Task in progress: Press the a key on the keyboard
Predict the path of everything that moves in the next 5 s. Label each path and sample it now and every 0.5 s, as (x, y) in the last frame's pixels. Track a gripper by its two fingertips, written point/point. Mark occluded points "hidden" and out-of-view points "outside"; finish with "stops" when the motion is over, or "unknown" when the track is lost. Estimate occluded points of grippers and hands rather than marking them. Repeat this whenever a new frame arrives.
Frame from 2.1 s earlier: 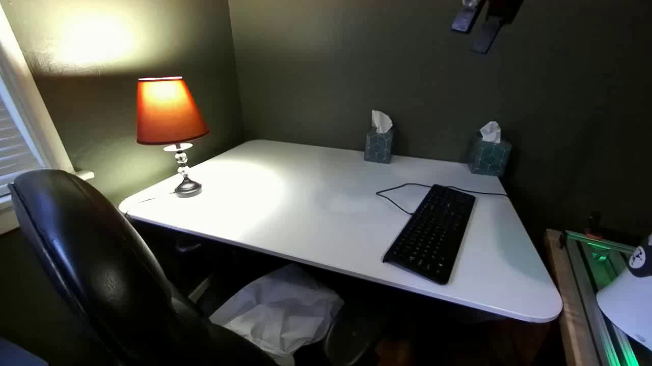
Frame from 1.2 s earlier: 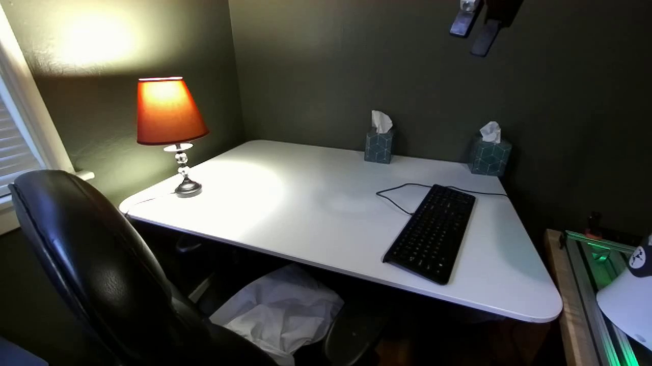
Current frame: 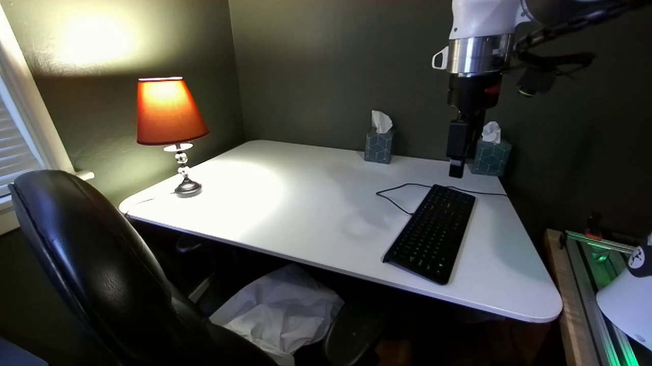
gripper: (467, 158)/(456, 176) (467, 163)/(457, 181) (471, 184)/(468, 204) (467, 194)/(468, 214) (458, 192)/(460, 212) (457, 192)/(458, 212) (450, 194)/(450, 213) (442, 203)/(441, 214) (443, 212)/(443, 213) (446, 216)/(446, 216) (454, 231)/(454, 231)

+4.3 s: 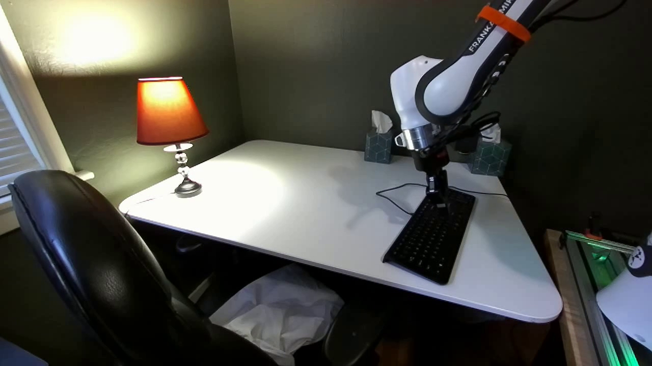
gripper: (445, 213)/(445, 214) (450, 226)/(450, 226) (457, 239)/(457, 239) (454, 243)/(454, 243) (453, 245)/(453, 245) (447, 247)/(447, 247) (437, 252)/(437, 252) (431, 256)/(431, 256) (427, 255)/(427, 255) stops

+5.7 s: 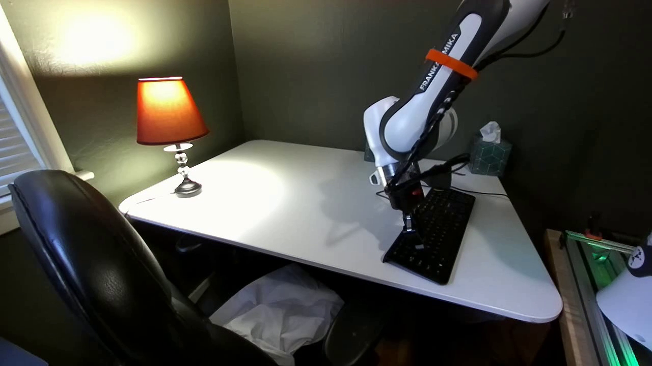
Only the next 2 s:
gripper: (424, 256)/(424, 256) (424, 256)/(424, 256) (426, 254)/(426, 255) (430, 248)/(430, 251) (434, 233)/(433, 246)

